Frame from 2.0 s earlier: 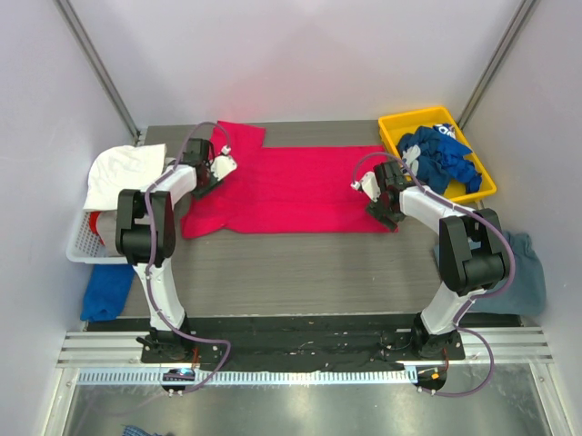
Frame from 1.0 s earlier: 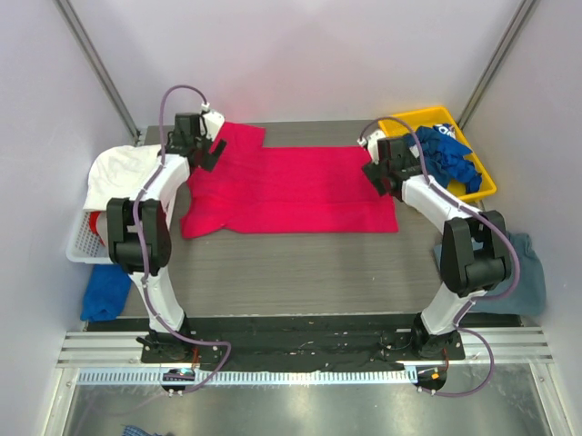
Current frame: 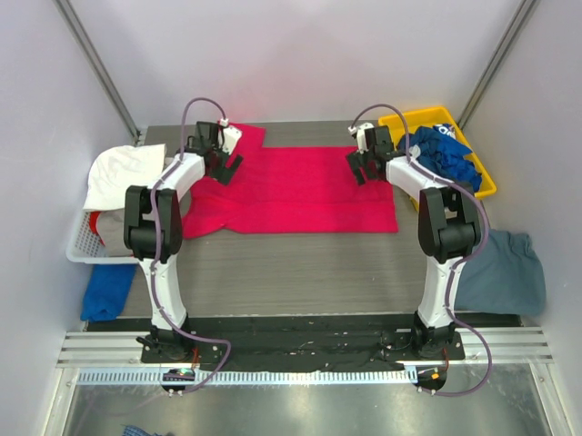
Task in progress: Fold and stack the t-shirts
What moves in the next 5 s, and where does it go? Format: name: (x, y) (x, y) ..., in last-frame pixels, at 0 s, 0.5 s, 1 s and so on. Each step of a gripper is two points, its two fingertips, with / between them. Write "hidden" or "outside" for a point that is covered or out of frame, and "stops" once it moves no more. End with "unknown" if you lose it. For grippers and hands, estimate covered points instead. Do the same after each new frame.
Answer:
red t-shirt: (286, 186) (286, 186) (286, 186) (287, 189) (289, 203) (290, 223) (288, 230) stops
robot's left gripper: (203, 165)/(227, 179) (203, 177)/(224, 195) (205, 184)/(225, 203) (207, 183)/(226, 202) (210, 199)/(226, 222) (211, 220)/(225, 245) (211, 231)/(223, 257) stops
robot's right gripper: (362, 178)/(385, 167) (364, 195)/(386, 181) (364, 210)/(383, 196) (364, 211)/(381, 195) (374, 230)/(389, 212) (384, 256)/(397, 236) (384, 269)/(395, 248) (385, 269)/(396, 247) (385, 250)/(397, 227) (378, 251)/(390, 229) (376, 257)/(387, 235)

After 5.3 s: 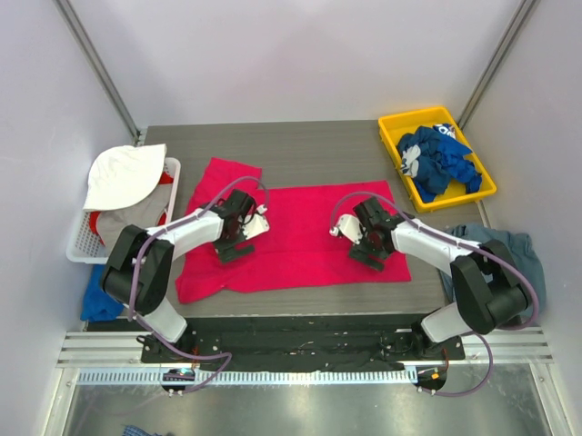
robot's left gripper: (211, 232)/(223, 259) (208, 236)/(219, 264) (211, 231)/(225, 258) (214, 187)/(236, 209) (215, 180)/(238, 200) (212, 178)/(234, 197) (211, 178)/(232, 198) (211, 178)/(232, 198) (208, 179)/(229, 199) (207, 165)/(229, 182) (221, 153)/(243, 167)
robot's right gripper: (377, 264)/(386, 241) (379, 279)/(387, 256) (379, 266)/(390, 243) (379, 201)/(398, 188) (380, 185)/(397, 180) (381, 190)/(399, 185) (385, 193)/(401, 189) (382, 200)/(397, 197) (383, 198)/(391, 196) (386, 196)/(386, 196) (386, 196)/(386, 196)

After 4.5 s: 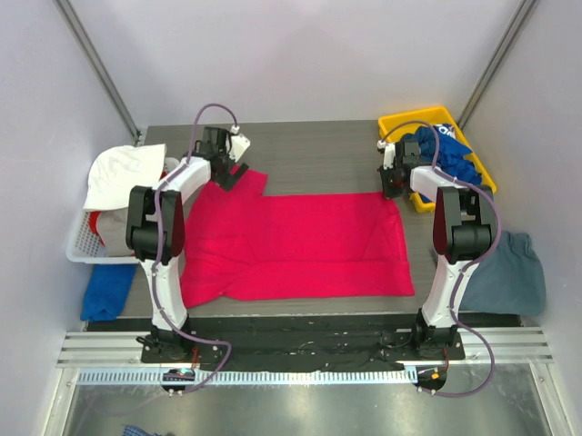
robot's left gripper: (207, 167)/(228, 185) (221, 153)/(243, 167) (215, 152)/(239, 160) (212, 157)/(235, 163) (216, 158)/(236, 163) (225, 161)/(237, 164) (232, 164)/(232, 164) (230, 171)/(230, 171) (222, 161)/(223, 161) (220, 169)/(220, 169) (215, 186)/(215, 186)
robot's right gripper: (386, 196)/(386, 196) (386, 196)/(386, 196) (386, 197)/(386, 197) (386, 197)/(386, 197) (386, 197)/(386, 197) (386, 197)/(386, 197) (386, 197)/(386, 197) (387, 199)/(387, 199) (391, 195)/(391, 195) (394, 201)/(394, 201) (397, 214)/(397, 214)

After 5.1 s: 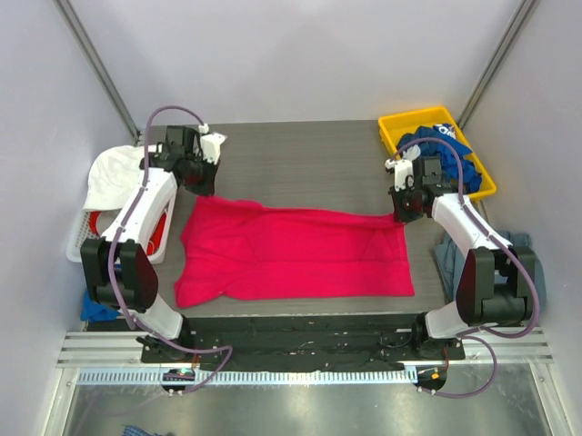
red t-shirt: (289, 253) (289, 257) (289, 261) (289, 264) stops
robot's left gripper: (214, 192)/(214, 192) (212, 212)/(212, 213) (207, 218)/(207, 218) (206, 228)/(206, 228) (205, 235)/(205, 235) (203, 240)/(203, 241) (202, 247)/(202, 247) (202, 255)/(202, 255) stops
robot's right gripper: (398, 218)/(398, 218) (399, 236)/(399, 236) (402, 237)/(402, 237) (402, 251)/(402, 251) (404, 257)/(404, 257) (401, 253)/(409, 248) (406, 249)/(415, 244) (403, 252)/(410, 247) (402, 249)/(407, 246) (403, 248)/(410, 243) (403, 254)/(410, 249)

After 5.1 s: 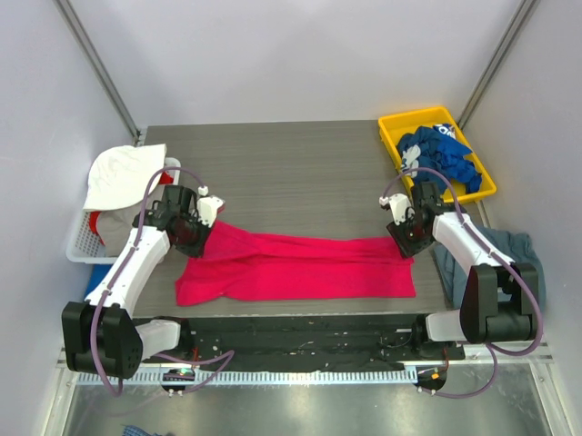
red t-shirt: (289, 266) (289, 266) (289, 266) (291, 266) (293, 266) (298, 263) (301, 260) (299, 262) (295, 264) stops
robot's left gripper: (202, 253)/(202, 253) (202, 253)/(203, 253) (203, 252)/(203, 253) (203, 259)/(203, 259) (203, 266)/(203, 266) stops
robot's right gripper: (403, 255)/(410, 250) (402, 256)/(408, 252) (405, 254)/(405, 254) (408, 245)/(408, 245) (407, 239)/(407, 239) (405, 218)/(405, 218) (405, 203)/(405, 203) (406, 216)/(406, 216) (409, 239)/(409, 239) (408, 258)/(408, 258) (405, 263)/(414, 257)

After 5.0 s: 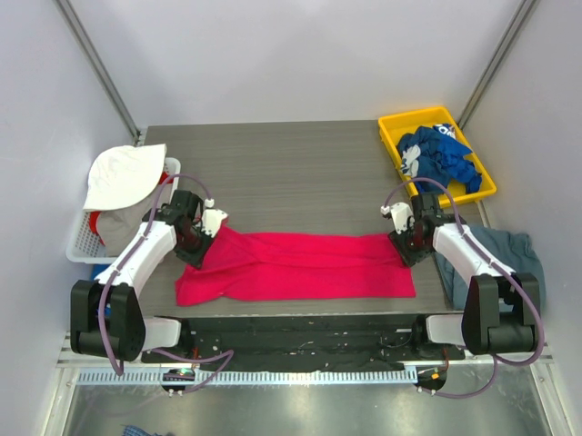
robot's left gripper: (200, 266)/(200, 266) (200, 267)/(200, 267) (200, 268)/(200, 268) (199, 272)/(199, 272) (198, 274)/(199, 274) (190, 263)/(207, 275) (216, 251)/(230, 262) (225, 250)/(236, 259) (232, 249)/(239, 256) (238, 254)/(239, 255) (239, 257)/(239, 257)
robot's right gripper: (405, 263)/(414, 258) (409, 261)/(419, 255) (412, 258)/(421, 252) stops

